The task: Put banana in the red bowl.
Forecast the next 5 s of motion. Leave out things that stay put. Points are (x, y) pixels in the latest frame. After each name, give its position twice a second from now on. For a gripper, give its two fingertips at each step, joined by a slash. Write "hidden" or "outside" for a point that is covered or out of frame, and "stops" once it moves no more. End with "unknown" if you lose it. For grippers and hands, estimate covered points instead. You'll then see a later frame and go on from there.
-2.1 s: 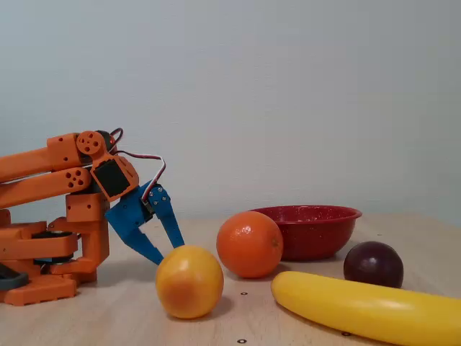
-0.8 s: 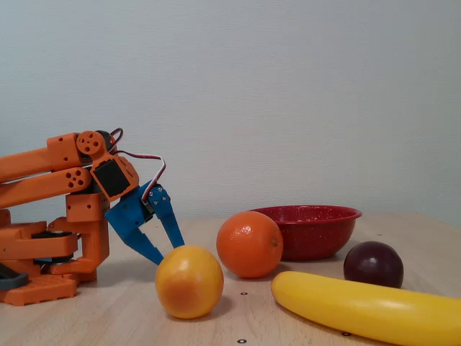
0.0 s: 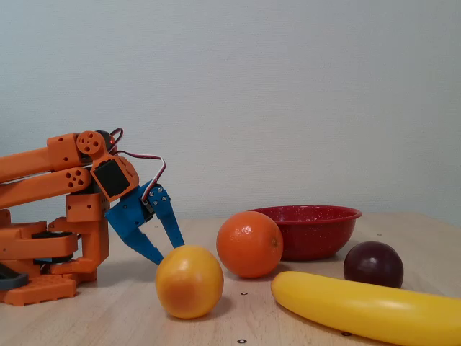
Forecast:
gripper: (169, 285)/(169, 285) (169, 285)/(170, 285) (169, 285)/(169, 285) (169, 281)/(169, 281) (168, 260)/(168, 260) (196, 212)/(196, 212) (224, 199)/(225, 199) (266, 233)/(304, 222) (294, 281)/(343, 258) (289, 299)/(333, 276) (309, 324)/(348, 297)

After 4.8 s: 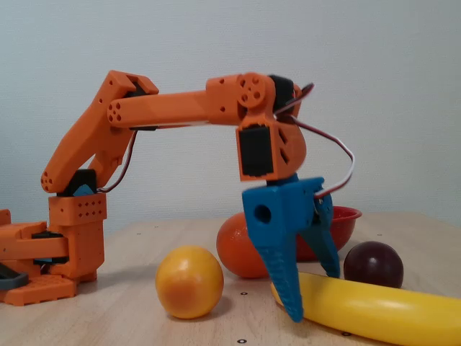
yellow banana: (382, 311) (382, 311) (382, 311) (382, 311) (364, 312) (372, 314) (364, 310) (352, 250) (331, 170) (310, 122) (292, 104)
gripper: (294, 316)/(335, 291) (320, 324)/(359, 296) (331, 337)/(366, 307) outside/(369, 319) outside/(356, 332) outside/(357, 333) (323, 342)/(348, 326) (322, 287)/(347, 272) (294, 202)/(322, 189) (275, 162)/(300, 150) (254, 152)/(280, 140)

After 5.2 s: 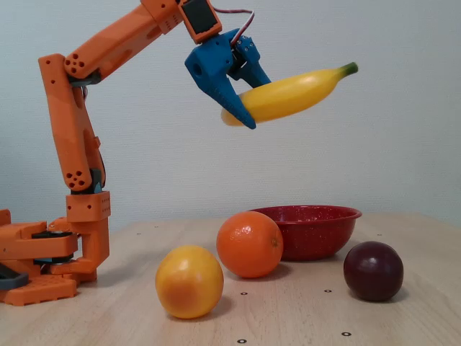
yellow banana: (285, 97) (281, 129) (278, 161) (282, 184) (296, 195) (309, 205) (306, 206) (304, 207) stops
gripper: (257, 130)/(278, 117) (251, 152)/(267, 143) (252, 184)/(267, 179) (257, 200)/(271, 195) (271, 207)/(283, 200) (292, 222)/(302, 212) (296, 226)/(305, 215) (305, 193)/(315, 177) (300, 154)/(300, 154) (282, 141)/(282, 141) (246, 148)/(246, 148)

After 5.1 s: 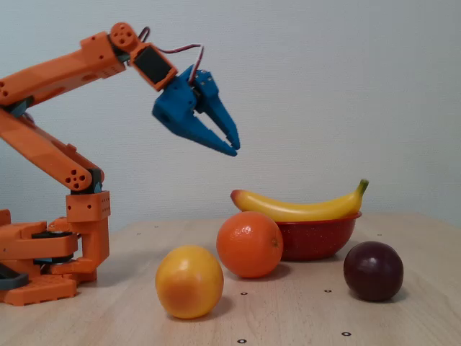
yellow banana: (300, 208) (295, 208) (290, 209) stops
gripper: (239, 153)/(239, 153) (217, 169)/(217, 169) (197, 227)/(197, 227) (186, 269)/(186, 269) (181, 275)/(182, 275) (171, 283)/(171, 283) stops

